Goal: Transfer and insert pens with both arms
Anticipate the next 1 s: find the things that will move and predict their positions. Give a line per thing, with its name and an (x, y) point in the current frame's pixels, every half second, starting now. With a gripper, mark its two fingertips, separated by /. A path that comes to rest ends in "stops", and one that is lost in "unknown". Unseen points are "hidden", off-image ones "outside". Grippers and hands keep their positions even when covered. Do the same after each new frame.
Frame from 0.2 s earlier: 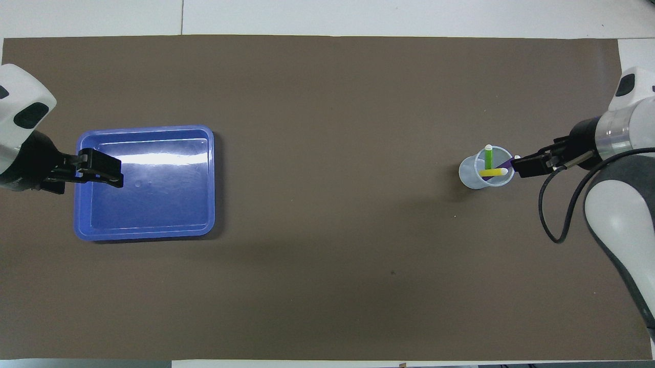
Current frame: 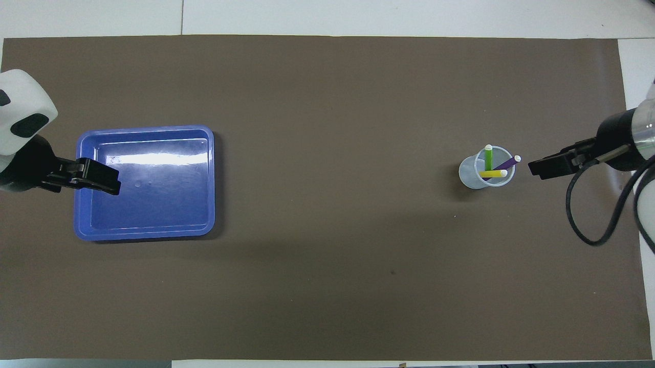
robot's right gripper: (576, 148)/(532, 168) (614, 161)/(561, 175) (616, 163)/(564, 173)

